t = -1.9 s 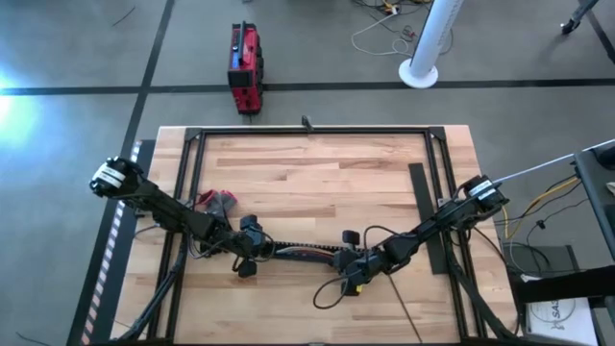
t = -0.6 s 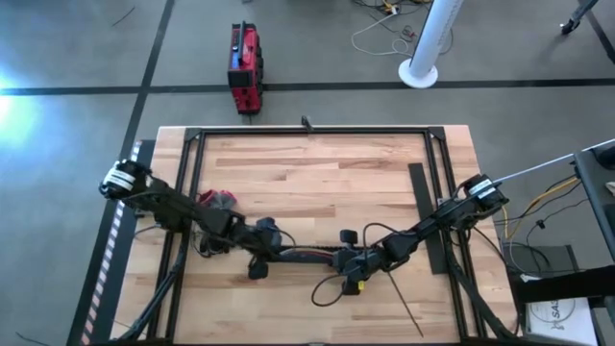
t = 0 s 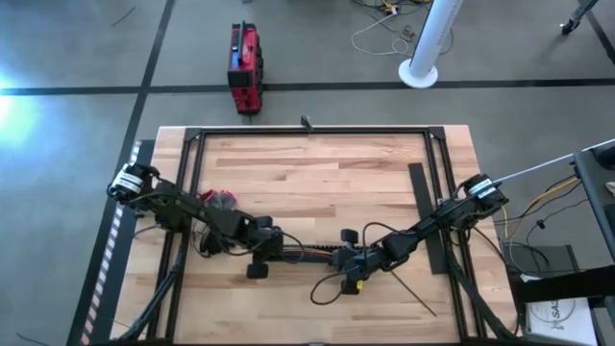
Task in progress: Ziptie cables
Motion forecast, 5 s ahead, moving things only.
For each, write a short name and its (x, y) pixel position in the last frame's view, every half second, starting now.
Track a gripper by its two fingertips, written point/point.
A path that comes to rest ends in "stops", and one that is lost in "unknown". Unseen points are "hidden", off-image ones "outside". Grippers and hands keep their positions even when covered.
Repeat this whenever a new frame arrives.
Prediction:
black slotted cable duct: (322, 254) (322, 254) (322, 254) (322, 254) (322, 254) (322, 254) (315, 242) (305, 228) stops
flat black duct cover: (428, 217) (428, 217) (428, 217) (428, 217) (428, 217) (428, 217) (428, 217) (428, 217) (428, 217) (428, 217) (404, 214)
bundle of coloured cables: (326, 254) (326, 254) (326, 254) (326, 254) (326, 254) (326, 254) (319, 242) (310, 228) stops
black zip tie: (408, 287) (409, 289) (410, 289) (409, 290) (409, 290) (409, 290) (400, 276) (384, 260) stops
left gripper: (291, 249)/(290, 256) (292, 247)/(291, 255) (292, 239)/(290, 250) (298, 230)/(298, 238) (293, 235)/(293, 238) (291, 236)/(291, 237) (291, 236)/(291, 238) (291, 236)/(291, 238) (293, 231)/(293, 235) stops
right gripper: (324, 257)/(324, 261) (324, 257)/(324, 261) (325, 256)/(325, 261) (331, 252)/(331, 260) (347, 250)/(346, 260) (338, 251)/(337, 259) (317, 239)/(318, 245) (304, 220)/(307, 226) (355, 213)/(359, 224) (370, 195)/(374, 205) (356, 190)/(355, 199)

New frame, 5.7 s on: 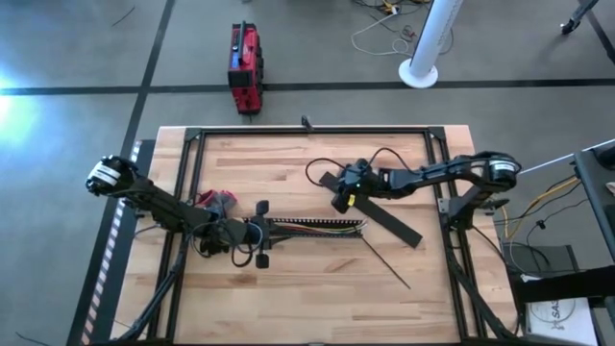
flat black duct cover: (371, 210) (367, 208) (362, 204) (361, 203) (361, 197) (361, 194) stops
left gripper: (293, 228)/(293, 236) (292, 228)/(292, 237) (292, 228)/(292, 237) (291, 222)/(292, 231) (289, 219)/(291, 228) (289, 219)/(291, 228) (289, 218)/(290, 225) (290, 214)/(291, 222) (291, 210)/(292, 220) (291, 205)/(293, 217) (290, 205)/(292, 216)
right gripper: (335, 183)/(330, 190) (334, 183)/(327, 192) (331, 180)/(324, 190) (332, 180)/(325, 191) (329, 178)/(323, 190) (327, 178)/(322, 191) (326, 178)/(321, 191) (325, 177)/(320, 191) (323, 177)/(318, 190) stops

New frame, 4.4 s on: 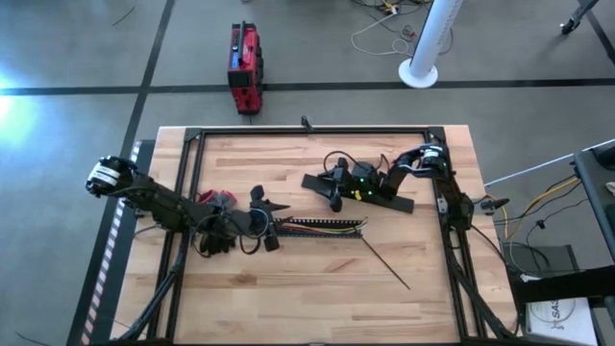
flat black duct cover: (357, 193) (357, 192) (357, 193) (357, 193) (356, 194) (355, 196) (356, 199) (358, 207) (365, 218) (371, 225) (372, 230)
left gripper: (291, 206)/(293, 217) (290, 204)/(293, 215) (287, 209)/(290, 220) (285, 214)/(287, 226) (282, 219)/(284, 231) (279, 223)/(281, 236) (281, 223)/(283, 239) (286, 221)/(287, 240) (294, 217)/(296, 240) (299, 218)/(302, 240) (304, 224)/(305, 243)
right gripper: (319, 176)/(315, 190) (319, 175)/(315, 190) (319, 175)/(315, 190) (318, 175)/(314, 190) (318, 176)/(313, 190) (317, 180)/(312, 195) (315, 185)/(311, 200) (314, 195)/(312, 211) (318, 206)/(317, 224) (323, 215)/(321, 233) (324, 222)/(323, 240)

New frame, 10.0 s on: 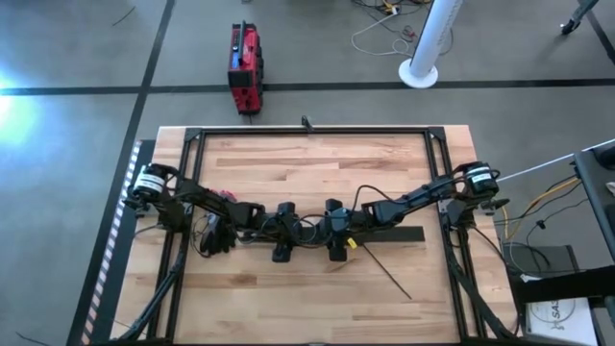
black slotted cable duct: (302, 234) (308, 234) (310, 232) (311, 231) (313, 231) (315, 232) (317, 232) (317, 234) (324, 232) stops
bundle of coloured cables: (307, 234) (313, 234) (315, 232) (315, 231) (317, 231) (319, 232) (321, 232) (322, 234) (329, 232) stops
black zip tie: (385, 270) (393, 269) (395, 267) (394, 266) (396, 266) (398, 265) (399, 264) (400, 268) (406, 264) stops

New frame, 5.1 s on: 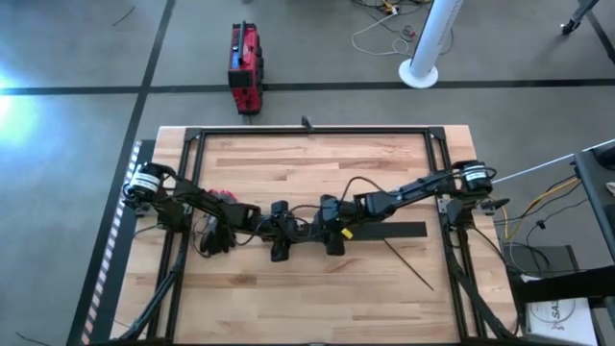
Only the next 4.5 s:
black slotted cable duct: (326, 232) (326, 232) (326, 232) (327, 232) (335, 232) (337, 231) (339, 231) (342, 231) (348, 231) (349, 230)
flat black duct cover: (364, 231) (364, 230) (364, 230) (360, 230) (355, 230) (355, 229) (356, 228) (353, 228) (348, 229) (347, 228)
bundle of coloured cables: (331, 232) (331, 232) (331, 232) (332, 232) (339, 232) (341, 231) (342, 231) (346, 231) (351, 231) (352, 230)
black zip tie: (407, 263) (407, 263) (407, 262) (409, 261) (418, 262) (419, 261) (420, 259) (423, 260) (428, 261) (429, 260)
right gripper: (312, 225)/(313, 237) (311, 226)/(312, 236) (311, 226)/(312, 235) (308, 226)/(309, 235) (304, 226)/(305, 235) (304, 225)/(305, 235) (305, 225)/(306, 235) (302, 225)/(303, 235) (297, 226)/(298, 235) (296, 225)/(297, 235)

